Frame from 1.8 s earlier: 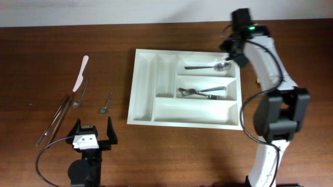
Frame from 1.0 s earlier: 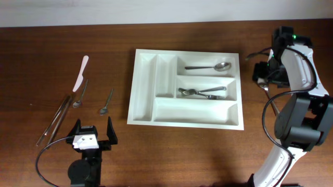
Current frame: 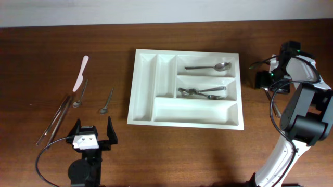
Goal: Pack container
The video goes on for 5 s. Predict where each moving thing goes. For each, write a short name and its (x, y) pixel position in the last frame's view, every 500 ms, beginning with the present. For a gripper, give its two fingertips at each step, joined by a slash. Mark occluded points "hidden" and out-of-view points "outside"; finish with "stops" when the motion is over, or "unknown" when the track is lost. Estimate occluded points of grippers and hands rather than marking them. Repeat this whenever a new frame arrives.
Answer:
large metal spoon: (268, 97) (268, 97) (263, 96) (266, 84) (262, 67) (234, 54) (223, 56) (216, 62) (210, 67) (209, 69) (208, 72)
robot's right gripper: (255, 88)/(275, 92) (259, 90)/(267, 92) (262, 91)/(263, 91) (269, 75)/(270, 75) (260, 63)/(260, 63) (232, 49)/(232, 49) (216, 51)/(216, 51) (217, 62)/(217, 62) (218, 64)/(218, 64) (213, 51)/(217, 64) (227, 41)/(247, 53)

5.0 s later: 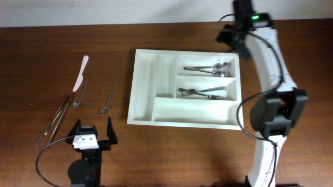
robot's left gripper: (80, 121)/(108, 119) (80, 121)/(108, 119) (80, 121)/(108, 119) (83, 122)/(111, 121) (75, 102)/(107, 102) (122, 99)/(141, 103) (83, 106)/(107, 97) (28, 116)/(56, 103) (36, 119)/(63, 111) (42, 109)/(69, 104) (50, 113)/(75, 109)
robot's right gripper: (227, 41)/(247, 53) (276, 55)/(301, 66) stops

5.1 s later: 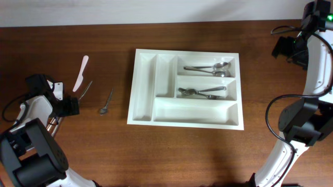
metal tongs: (55, 121) (61, 122) (64, 122) (89, 108) (126, 90) (146, 79) hidden hidden (189, 114) stops
robot's left gripper: (51, 113)/(76, 109) (60, 110)/(70, 109) (63, 110)/(67, 110) (51, 92)/(55, 92) (112, 64)/(115, 66) (176, 82)/(177, 85) (195, 105)/(195, 108) (199, 104)/(199, 107) (206, 93)/(205, 117) (145, 36)/(167, 51) (86, 60)/(112, 62)

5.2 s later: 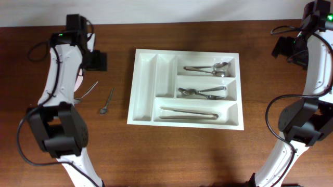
pale pink plastic knife: (81, 74) (81, 74) (81, 74) (86, 73) (86, 73) (110, 63) (134, 52) (159, 61) (162, 69) (166, 74) (170, 78)
robot's left gripper: (77, 67)/(103, 67) (68, 70)/(92, 68) (76, 73)/(91, 72) (86, 71)/(86, 71) (85, 72)/(86, 71) (79, 59)/(81, 59) (128, 48)/(130, 48) (159, 60)/(161, 60) (159, 66)/(161, 66) (161, 72)/(163, 72) (164, 71)/(173, 71)

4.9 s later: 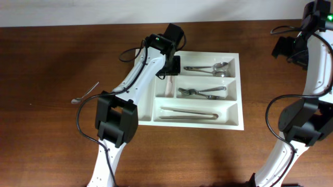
small metal teaspoon: (85, 94) (85, 94) (85, 94) (85, 94) (84, 93) (81, 92) (79, 91) (80, 91) (84, 92) (93, 93) (94, 94)
robot's left gripper: (164, 72)/(173, 72) (125, 60)/(137, 60) (84, 80)/(97, 77) (83, 91)/(94, 86) (68, 103)/(79, 100) (76, 101)/(82, 99) (82, 98)/(82, 98) (82, 97)/(88, 95) (83, 100)/(90, 99) (93, 100)/(96, 100) (92, 97)/(92, 97)

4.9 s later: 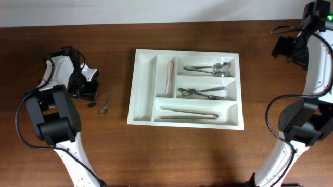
small metal teaspoon: (94, 94) (94, 94) (94, 94) (94, 94) (93, 94) (93, 96) (93, 96) (93, 96) (92, 97) (91, 97) (90, 82)
robot's left gripper: (93, 99)/(93, 99) (77, 81)/(92, 81) (80, 87)/(93, 86) (86, 96)/(98, 94) (88, 100)/(100, 98) (90, 101)/(97, 101) (93, 99)/(93, 99) (92, 99)/(94, 99) (89, 105)/(98, 104) (91, 106)/(96, 106) (89, 90)/(94, 90)

